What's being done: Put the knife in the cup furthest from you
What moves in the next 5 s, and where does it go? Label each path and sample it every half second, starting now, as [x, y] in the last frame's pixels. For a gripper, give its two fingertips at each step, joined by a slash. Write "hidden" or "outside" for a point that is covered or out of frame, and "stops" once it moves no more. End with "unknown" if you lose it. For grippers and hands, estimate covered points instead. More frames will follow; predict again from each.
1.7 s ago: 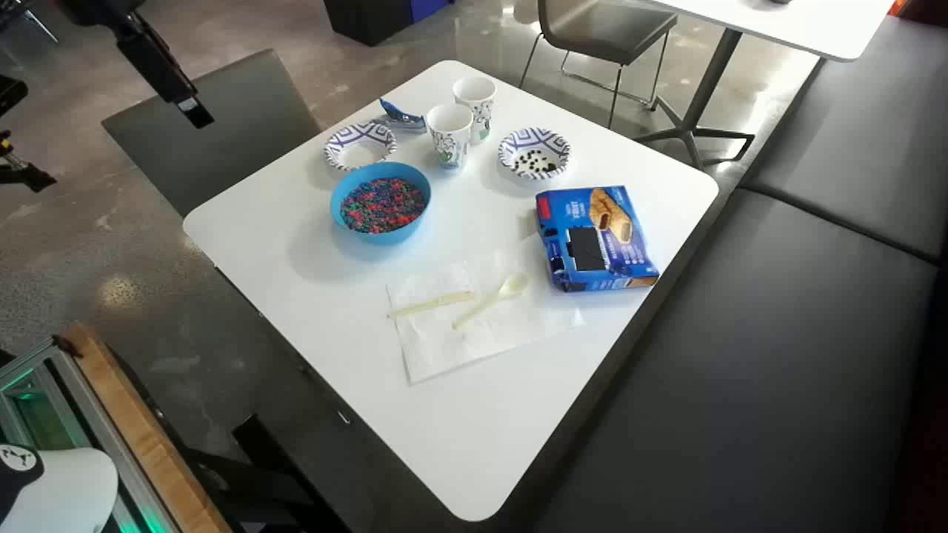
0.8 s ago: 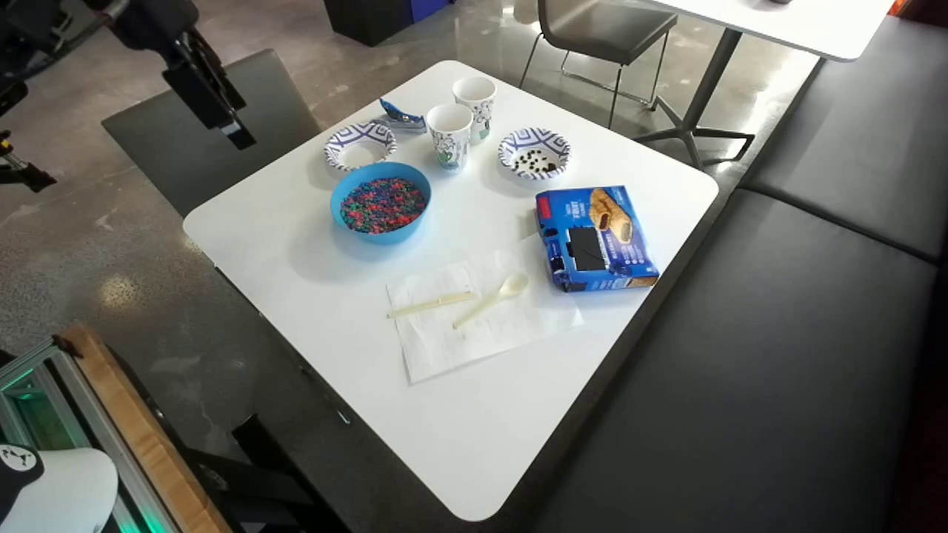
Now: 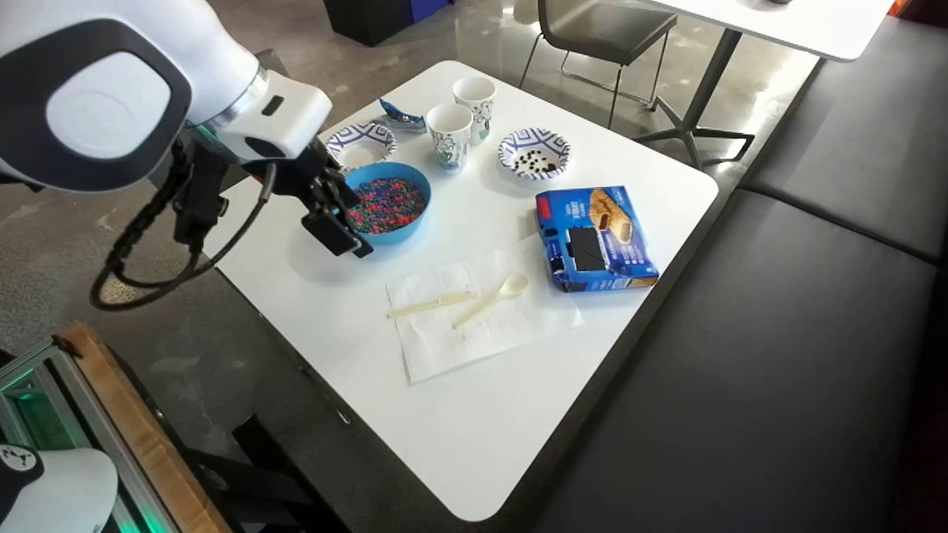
gripper: [366, 249]/[354, 206] [376, 261]/[363, 217] [383, 276]/[373, 230] [406, 295]/[393, 248] [413, 317]/[400, 270] [417, 320]/[407, 283] [419, 312]/[412, 288] [422, 318]/[416, 296] [423, 315]/[419, 302] [422, 311]/[420, 305] [424, 316]/[422, 309]

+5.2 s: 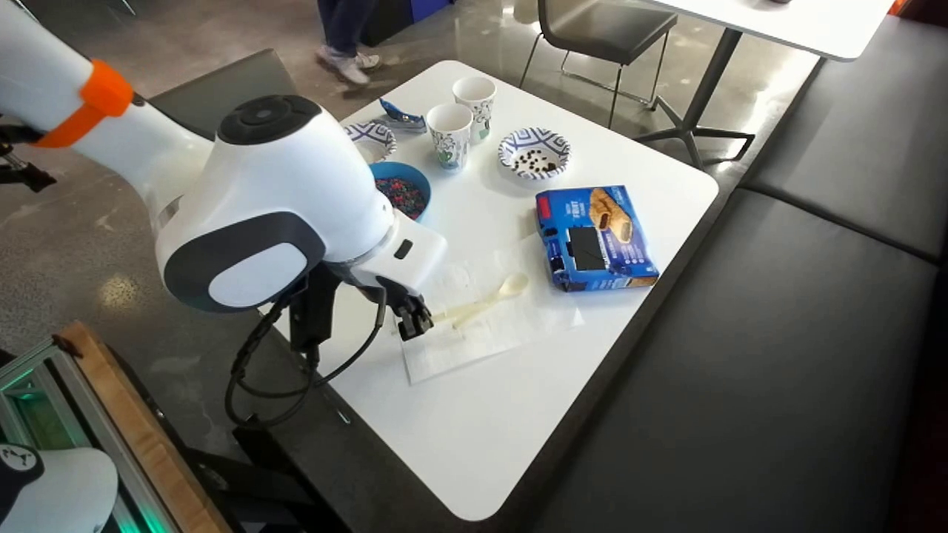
cream plastic knife: [441, 315] [440, 308] [449, 287] [434, 218] [401, 132] [409, 88] [413, 65] [422, 47] [438, 36] [448, 30] [449, 28]
gripper: [427, 324]/[425, 318] [424, 316]/[422, 309] [439, 305]/[435, 299] [430, 228]/[426, 227] [394, 116]/[391, 120] [408, 98]/[404, 104] [402, 57]/[398, 64] [425, 35]/[421, 43] [441, 22]/[437, 30] [449, 16]/[446, 23] [451, 15]/[448, 22]

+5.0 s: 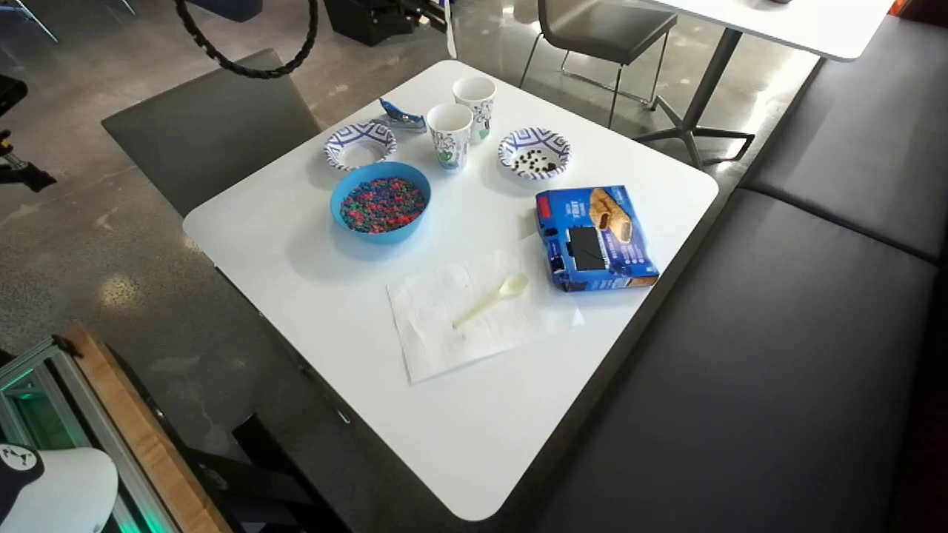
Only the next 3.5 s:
cream plastic knife: [449, 28] [465, 43] [469, 57] [468, 68] [468, 90] [470, 107] stops
gripper: [451, 15]/[448, 22] [467, 31]/[464, 37] [473, 44]/[470, 49] [471, 57]/[468, 61] [466, 64]/[462, 70] [461, 42]/[443, 63] [421, 31]/[376, 48] [391, 37]/[339, 53]

